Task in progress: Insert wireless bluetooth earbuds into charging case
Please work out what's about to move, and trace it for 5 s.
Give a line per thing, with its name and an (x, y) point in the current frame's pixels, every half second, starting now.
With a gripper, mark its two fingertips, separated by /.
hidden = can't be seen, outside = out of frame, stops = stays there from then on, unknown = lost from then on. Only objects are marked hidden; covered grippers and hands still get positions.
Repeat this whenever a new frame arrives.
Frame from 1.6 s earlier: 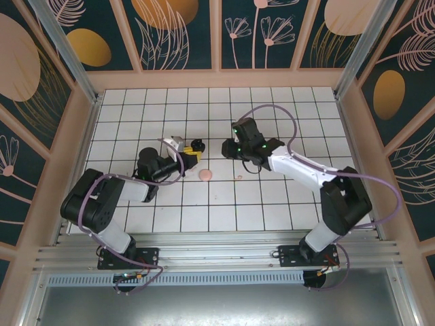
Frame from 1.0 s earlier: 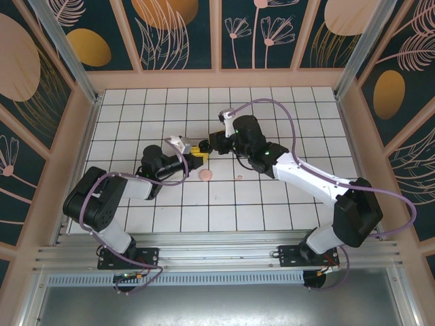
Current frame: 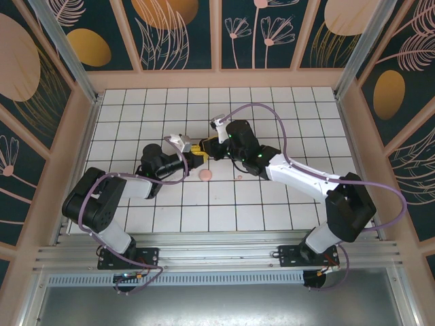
black round charging case: (205, 145) (205, 144) (205, 144) (205, 144) (206, 144) (206, 144) (206, 144) (207, 146) (214, 152) stops
robot's left gripper: (206, 149)/(208, 151) (207, 150)/(208, 152) (206, 149)/(208, 151) (206, 148)/(208, 150) (207, 148)/(208, 151) (207, 149)/(208, 151) (207, 149)/(208, 151) (208, 151)/(209, 153) (214, 156)/(215, 159) stops
robot's right gripper: (202, 142)/(207, 139) (203, 143)/(207, 141) (202, 144)/(209, 139) (202, 142)/(210, 136) (209, 139)/(213, 137) (204, 144)/(208, 142) (202, 144)/(205, 142) (209, 139)/(213, 135) (226, 152)/(229, 135) (217, 158)/(216, 139) (217, 163)/(215, 148)

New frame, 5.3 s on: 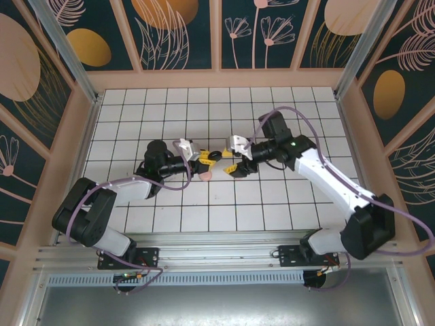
black round charging case: (215, 156) (233, 137) (249, 126) (263, 139) hidden hidden hidden (258, 151) stops
robot's left gripper: (214, 157)/(215, 160) (215, 138)/(217, 139) (256, 131)/(258, 131) (262, 143)/(265, 142) (262, 152)/(265, 150) (259, 154)/(264, 152) (254, 155)/(262, 152) (233, 142)/(246, 140) (197, 170)/(211, 170) (196, 170)/(210, 169) (196, 175)/(211, 175)
robot's right gripper: (224, 169)/(222, 155) (241, 142)/(249, 135) (276, 128)/(286, 131) (282, 141)/(292, 145) (280, 141)/(290, 145) (279, 141)/(289, 145) (279, 140)/(289, 144) (277, 138)/(287, 142) (263, 140)/(272, 143) stops

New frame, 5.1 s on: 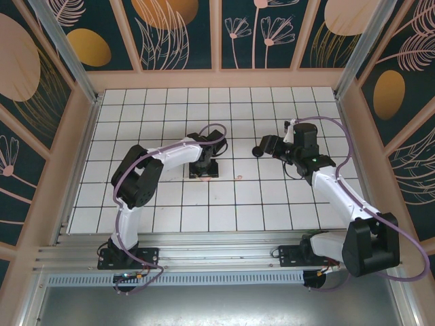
pink round charging case: (205, 175) (206, 174) (220, 158) (221, 155) (223, 153) (224, 152) (225, 151) (226, 150) (226, 148) (228, 147) (233, 153)
robot's left gripper: (197, 176)/(210, 175) (200, 174)/(210, 174) (214, 159)/(223, 156) (219, 156)/(226, 150) (221, 155)/(226, 148) (224, 150)/(227, 143) (224, 151)/(227, 144) (224, 151)/(227, 143) (224, 151)/(227, 143) (221, 150)/(228, 139) (215, 140)/(226, 137)
robot's right gripper: (260, 141)/(269, 143) (260, 140)/(270, 143) (263, 142)/(272, 142) (247, 149)/(255, 145) (241, 168)/(248, 160) (233, 174)/(239, 165) (227, 163)/(235, 153) (222, 155)/(229, 147) (223, 152)/(229, 146) (225, 151)/(228, 147) (236, 156)/(238, 151)

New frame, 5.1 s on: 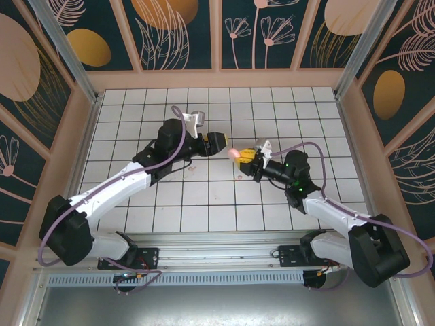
pink round charging case: (234, 154) (236, 160) (232, 161) (231, 162) (231, 162) (231, 163) (229, 165) (228, 161) (223, 165) stops
robot's left gripper: (214, 138)/(226, 137) (215, 152)/(221, 165) (224, 161)/(226, 173) (223, 160)/(226, 172) (222, 156)/(226, 171) (223, 157)/(226, 170) (227, 161)/(228, 169) (225, 157)/(226, 161) (220, 163)/(220, 166) stops
robot's right gripper: (235, 158)/(237, 154) (239, 164)/(240, 159) (236, 165)/(236, 159) (234, 162)/(234, 156) (235, 162)/(234, 156) (235, 165)/(234, 159) (233, 169)/(233, 163) (233, 168)/(233, 156) (224, 167)/(226, 153) (224, 171)/(224, 157) (225, 166)/(224, 162)

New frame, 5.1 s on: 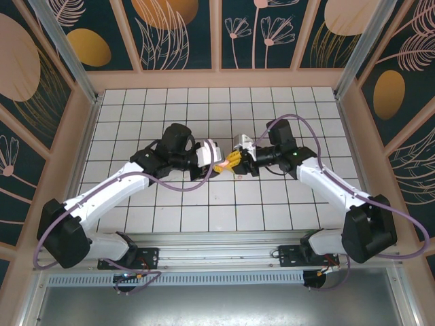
pink round charging case: (223, 164) (234, 164) (234, 163) (232, 162) (230, 162) (228, 162) (227, 161) (227, 162) (228, 162) stops
robot's left gripper: (219, 160)/(221, 168) (223, 162)/(226, 174) (229, 160)/(230, 172) (229, 159)/(230, 170) (229, 160)/(229, 165) (228, 162)/(229, 166) (227, 160)/(227, 165) (227, 162)/(228, 166) (228, 161)/(229, 165) stops
robot's right gripper: (225, 165)/(225, 161) (239, 166)/(239, 162) (239, 165)/(238, 160) (235, 165)/(234, 160) (232, 165)/(232, 160) (231, 165)/(231, 151) (232, 161)/(232, 148) (233, 166)/(233, 155) (232, 165)/(231, 159) (233, 163)/(233, 159) (233, 163)/(233, 156)

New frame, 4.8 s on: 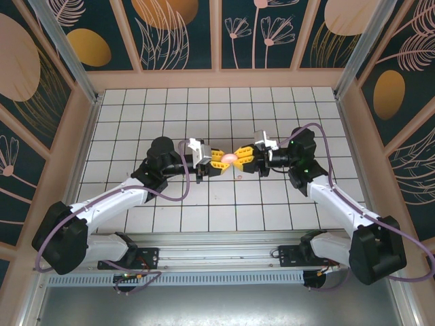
pink round charging case: (229, 159) (229, 158) (228, 159) (220, 160) (212, 161) stops
robot's left gripper: (229, 158)/(229, 163) (228, 158)/(229, 162) (228, 161)/(228, 165) (217, 164)/(218, 168) (210, 165)/(212, 168) (210, 163)/(212, 165) stops
robot's right gripper: (233, 162)/(233, 158) (233, 161)/(233, 149) (234, 152)/(236, 141) (239, 138)/(244, 133) (234, 162)/(241, 163) (235, 174)/(241, 176) (233, 175)/(239, 176) (235, 175)/(240, 176) (235, 176)/(240, 176) (238, 172)/(242, 171) (239, 175)/(241, 173)

